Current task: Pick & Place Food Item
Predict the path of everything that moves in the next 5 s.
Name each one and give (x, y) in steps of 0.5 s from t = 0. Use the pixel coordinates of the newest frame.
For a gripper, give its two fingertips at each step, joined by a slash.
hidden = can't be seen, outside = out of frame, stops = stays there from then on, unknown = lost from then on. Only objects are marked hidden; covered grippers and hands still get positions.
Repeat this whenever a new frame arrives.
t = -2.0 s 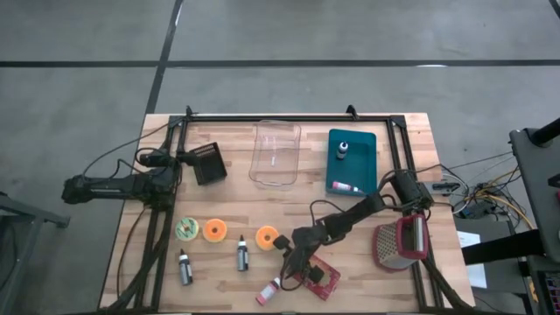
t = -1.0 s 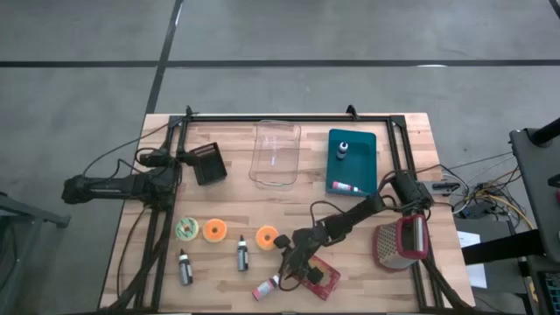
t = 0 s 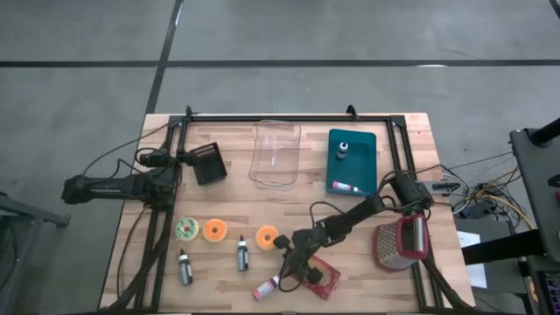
robot's right gripper: (282, 278)/(280, 276) (281, 278)/(280, 277) (282, 278)/(280, 276) (283, 278)/(280, 275) (283, 281)/(280, 277) (282, 280)/(280, 278) (281, 279)/(280, 278) (281, 279)/(279, 277) (280, 278)/(280, 278) (281, 276)/(281, 276) (286, 268)/(286, 268)

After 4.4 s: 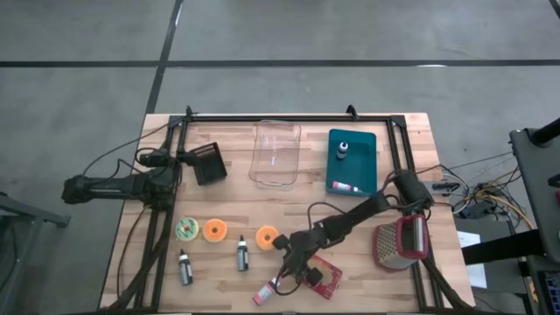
pink-labelled bottle: (266, 291) (271, 283) (275, 275) (279, 269) (281, 266) (282, 264) (286, 259) (292, 251) (300, 241) (310, 228) (326, 201)
robot's right gripper: (281, 277)/(281, 277) (285, 271)/(285, 270) (292, 263)/(292, 262) (289, 260)/(289, 259) (292, 257)/(292, 257) (291, 254)/(291, 254) (294, 252)/(294, 252) (298, 245)/(298, 245) (307, 236)/(307, 236) (318, 224)/(318, 223) (330, 197)/(330, 197)

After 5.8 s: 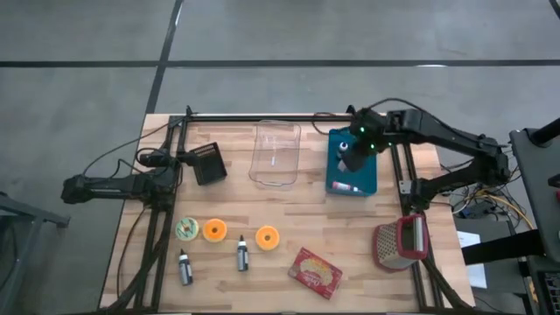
robot's right gripper: (352, 152)/(352, 152) (353, 144)/(354, 144) (346, 148)/(346, 148) (343, 153)/(343, 153) (341, 153)/(342, 153) (341, 154)/(344, 151) (339, 145)/(342, 143) (316, 160)/(319, 153) (295, 183)/(296, 173) (296, 186)/(295, 174) (293, 176)/(294, 165)

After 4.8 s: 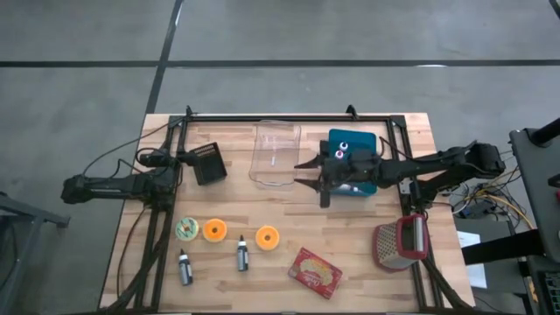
robot's left gripper: (170, 138)/(182, 138) (170, 138)/(182, 138) (170, 138)/(182, 138) (170, 138)/(182, 138) (205, 147)/(213, 152) (222, 151)/(227, 162) (239, 159)/(245, 168) (233, 180)/(242, 184) (236, 206)/(247, 208) (238, 229)/(249, 231) (237, 234)/(248, 236)

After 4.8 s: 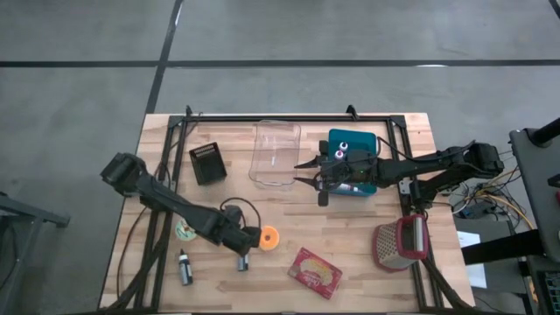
dark bottle with teal label: (242, 255) (242, 255) (242, 255) (242, 252) (242, 249) (242, 246) hidden hidden (265, 194) (273, 170) (270, 165)
robot's left gripper: (237, 234)/(249, 236) (238, 236)/(249, 239) (240, 236)/(249, 238) (243, 236)/(245, 236) (246, 235)/(247, 235) (251, 224)/(252, 224) (256, 213)/(257, 214) (264, 203)/(265, 205) (275, 185)/(276, 187) (281, 161)/(282, 163) (277, 155)/(277, 156)

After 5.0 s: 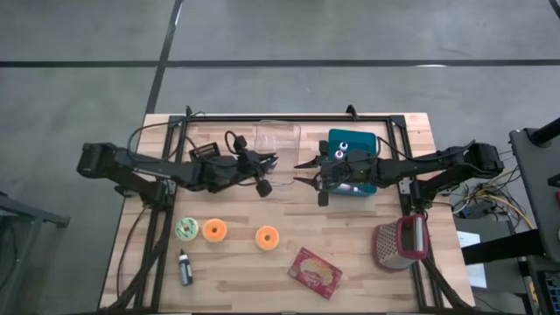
dark bottle with teal label: (270, 165) (274, 165) (288, 156) stops
robot's left gripper: (277, 155)/(277, 156) (277, 154)/(279, 158) (276, 154)/(277, 154) (276, 154)/(277, 154) (273, 137)/(273, 137) (278, 130)/(278, 130) (286, 136)/(287, 136) (285, 141)/(290, 144) (284, 144)/(291, 147) stops

